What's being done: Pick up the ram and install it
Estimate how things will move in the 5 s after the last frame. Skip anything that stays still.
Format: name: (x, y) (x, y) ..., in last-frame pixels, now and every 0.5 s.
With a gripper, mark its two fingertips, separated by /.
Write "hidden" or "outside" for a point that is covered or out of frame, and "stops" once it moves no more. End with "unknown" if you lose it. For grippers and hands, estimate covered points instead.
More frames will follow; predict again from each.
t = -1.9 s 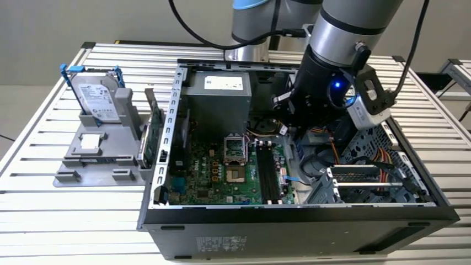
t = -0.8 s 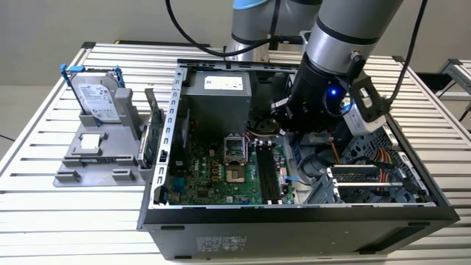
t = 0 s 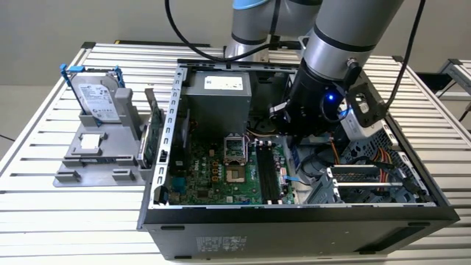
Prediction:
RAM stick: (294, 154) (293, 156) (292, 158) (291, 160) (289, 162) (288, 163) (286, 165) stops
gripper: (293, 145)/(293, 145) (292, 146)/(292, 146) (291, 149)/(291, 149) (290, 151)/(290, 151) (289, 152)/(289, 152) (288, 153)/(288, 153) (287, 155)/(287, 155) stops

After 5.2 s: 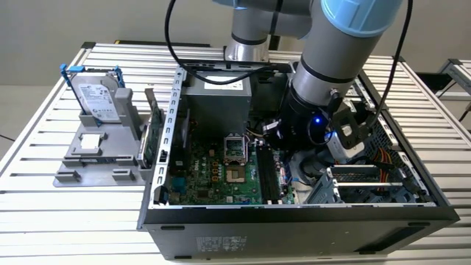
RAM stick: (284, 168) (283, 169) (283, 170) (282, 171) (282, 173) (281, 174) (281, 175) stops
gripper: (285, 158)/(285, 158) (285, 160)/(285, 160) (284, 161)/(284, 161) (283, 163)/(283, 163) (282, 164)/(282, 164) (281, 166)/(281, 166) (280, 167)/(280, 167) (280, 169)/(280, 169) stops

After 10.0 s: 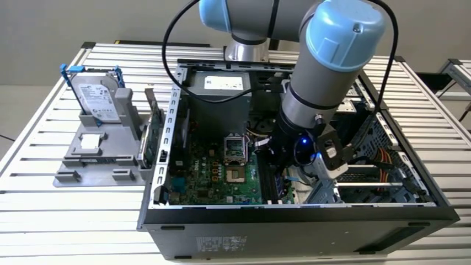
gripper: (277, 172)/(277, 172) (277, 172)/(277, 172) (277, 172)/(277, 172) (299, 170)/(258, 168) (299, 169)/(258, 168) (300, 167)/(259, 165) (301, 165)/(260, 163) (302, 162)/(260, 160) (303, 162)/(260, 160) (280, 164)/(280, 164) (280, 164)/(280, 164)

